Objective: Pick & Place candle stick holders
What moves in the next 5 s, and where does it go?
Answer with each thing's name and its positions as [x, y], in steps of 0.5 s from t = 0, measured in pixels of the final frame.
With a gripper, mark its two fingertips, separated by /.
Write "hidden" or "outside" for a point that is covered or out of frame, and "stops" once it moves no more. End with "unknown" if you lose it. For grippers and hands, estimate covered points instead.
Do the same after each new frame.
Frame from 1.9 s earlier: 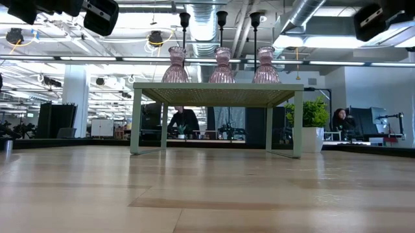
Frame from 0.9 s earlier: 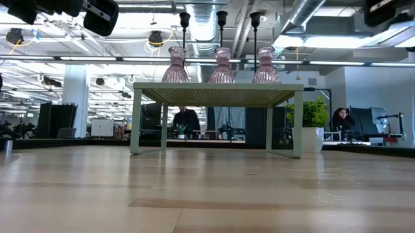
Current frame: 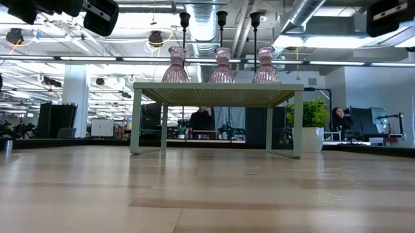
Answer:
robot's right gripper: outside outside [402, 8]/[402, 8] [356, 39]/[356, 39] [347, 44]/[347, 44] stops

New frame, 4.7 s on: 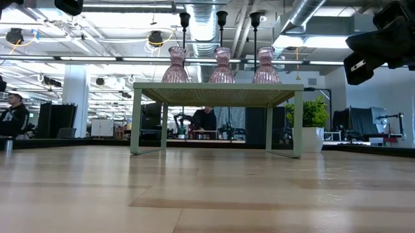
robot's left gripper: outside outside [89, 21]/[88, 21] [91, 59]/[90, 58] stops

